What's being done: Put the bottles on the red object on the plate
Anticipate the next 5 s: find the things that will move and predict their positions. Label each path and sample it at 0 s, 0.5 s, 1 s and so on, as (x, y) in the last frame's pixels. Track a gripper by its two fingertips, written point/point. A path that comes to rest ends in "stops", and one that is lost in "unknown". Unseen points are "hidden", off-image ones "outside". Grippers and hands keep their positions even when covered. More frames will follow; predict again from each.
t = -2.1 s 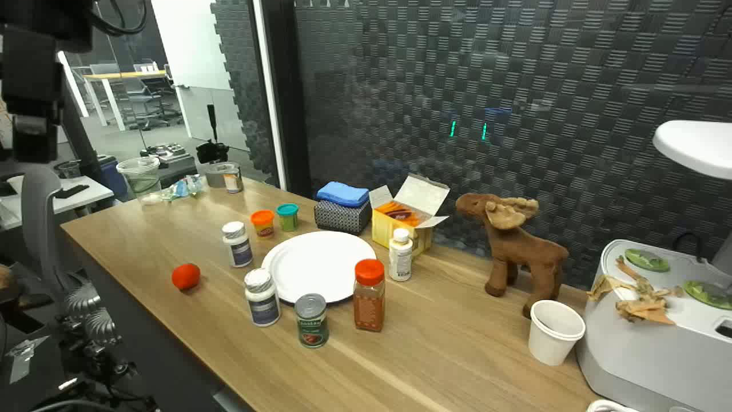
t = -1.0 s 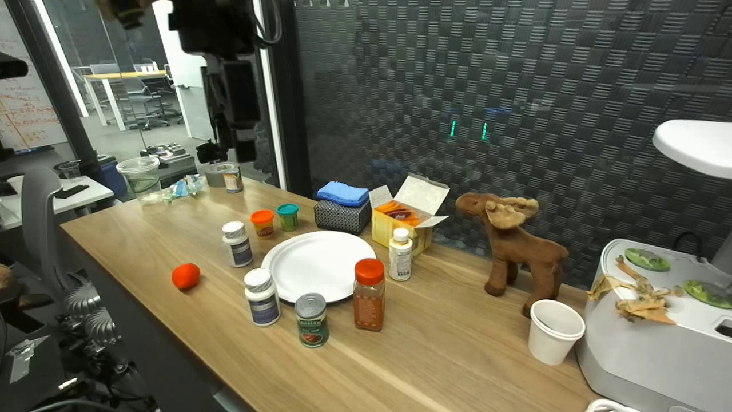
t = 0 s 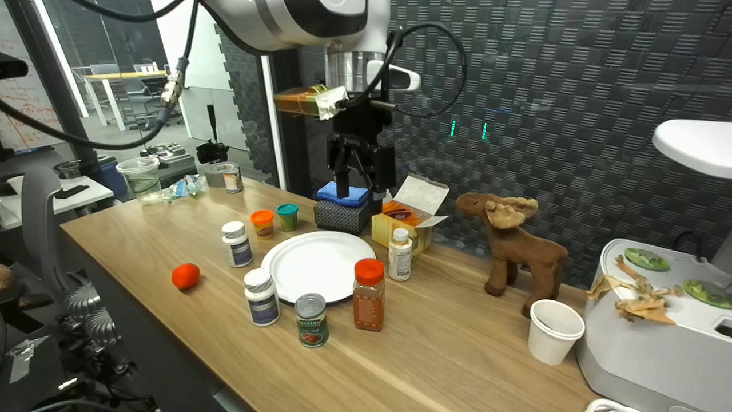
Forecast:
small white bottle: (400, 255) (400, 255) (400, 255) (400, 255) (400, 255) (399, 255) (398, 254) (398, 254) (399, 255) (377, 237) (355, 219)
gripper: (375, 214)/(344, 199) (396, 232)/(365, 216) (415, 240)/(383, 224) (414, 240)/(395, 230) (406, 235)/(401, 232) (403, 233)/(398, 231) (411, 236)/(388, 224) (413, 245)/(384, 230) (403, 246)/(393, 240) (405, 234)/(395, 229) (358, 206)/(349, 202)

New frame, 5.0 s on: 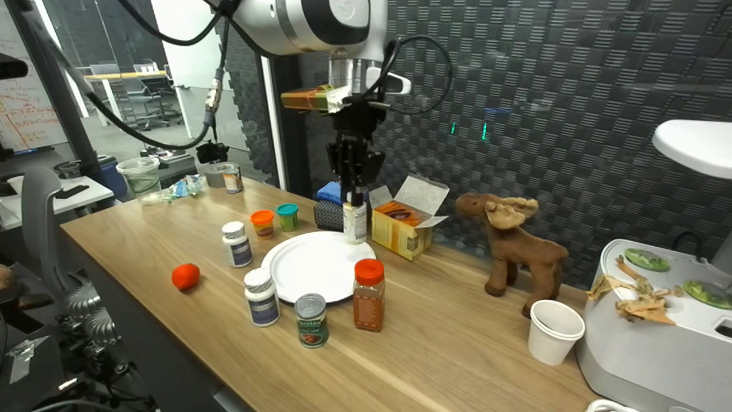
small white bottle: (355, 219) (329, 226) (334, 240) stops
gripper: (358, 206)/(349, 202) (330, 215)/(322, 211) (336, 227)/(328, 223) (337, 231)/(328, 227) (338, 218)/(321, 209) (343, 220)/(321, 210) (395, 210)/(365, 201) (400, 243)/(370, 225) (391, 280)/(363, 254) (374, 289)/(357, 268) (367, 289)/(356, 273)

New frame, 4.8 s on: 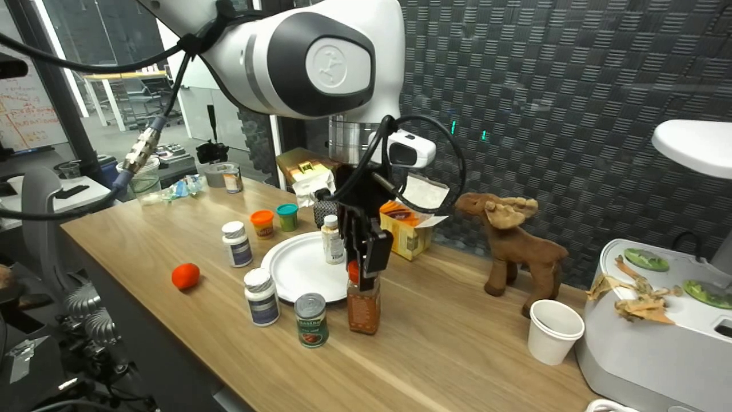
spice jar with red lid: (364, 298) (376, 268) (364, 233) (358, 241) (352, 247) stops
gripper: (366, 289)/(354, 273) (377, 262)/(365, 249) (368, 221)/(353, 214) (357, 235)/(340, 228) (359, 238)/(342, 230) (368, 233)/(339, 220) (379, 238)/(355, 217) (343, 294)/(342, 259) (309, 322)/(319, 282) (305, 328)/(317, 286) (310, 330)/(319, 297)

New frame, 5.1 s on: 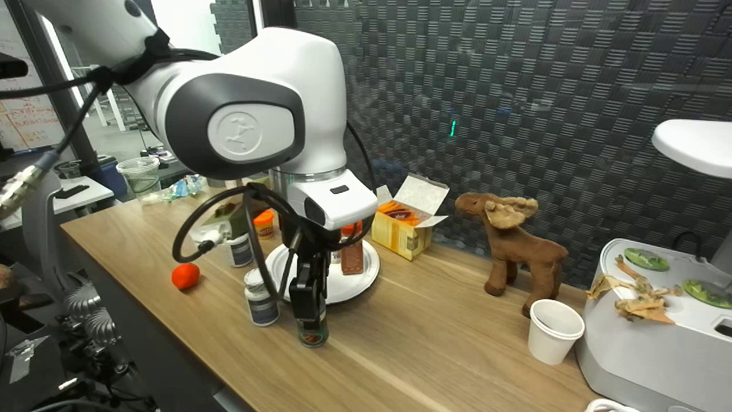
green can: (312, 320) (319, 319) (346, 296) (353, 255) (349, 255) (344, 265) stops
gripper: (312, 329)/(319, 299) (321, 320)/(325, 299) (357, 292)/(350, 277) (367, 241)/(351, 235) (360, 245)/(340, 242) (357, 254)/(335, 251) (358, 257)/(336, 255) (358, 257)/(336, 255) (365, 259)/(330, 256) (371, 256)/(325, 251) (376, 248)/(331, 244)

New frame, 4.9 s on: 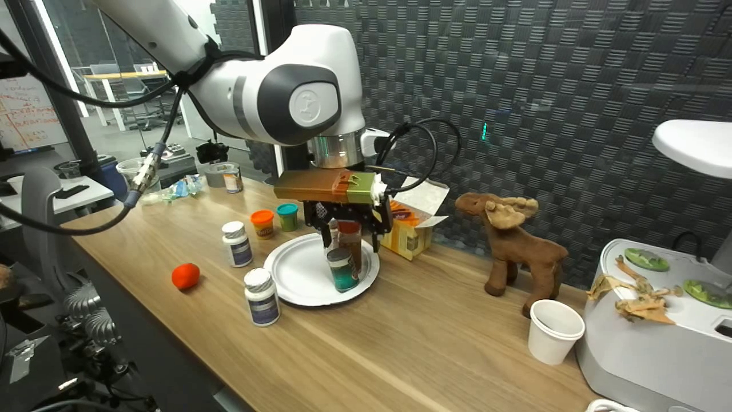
white pill bottle with purple label: (262, 298) (262, 298) (262, 298) (262, 298) (262, 298) (262, 298) (261, 297) (261, 293) (268, 283) (288, 269) (307, 255)
gripper: (375, 250)/(330, 246) (384, 229)/(340, 224) (334, 237)/(299, 220) (294, 257)/(277, 234) (283, 282)/(274, 256) (270, 291)/(263, 263) (267, 298)/(260, 270) (260, 298)/(258, 281) (269, 280)/(268, 264) (299, 254)/(294, 241) (315, 254)/(306, 243)

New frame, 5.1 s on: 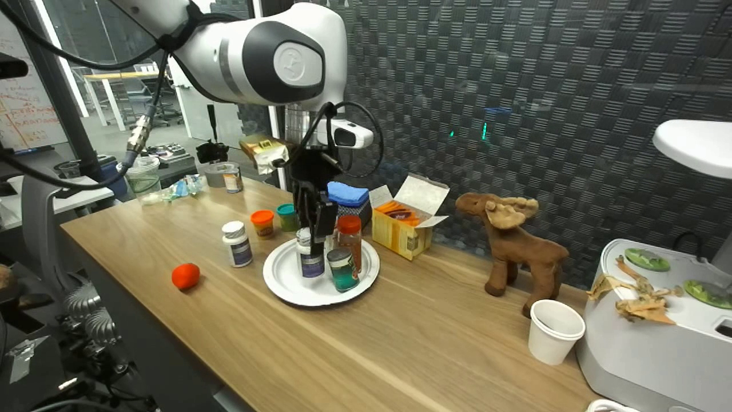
white pill bottle with purple label: (310, 253) (312, 253) (314, 253) (322, 255) stops
gripper: (317, 254)/(307, 243) (321, 254)/(309, 244) (323, 249)/(309, 241) (338, 244)/(315, 235) (343, 239)/(314, 229) (335, 224)/(309, 216) (296, 203)/(277, 194) (288, 199)/(269, 191) (293, 198)/(273, 190) (303, 188)/(285, 181) (297, 199)/(281, 191)

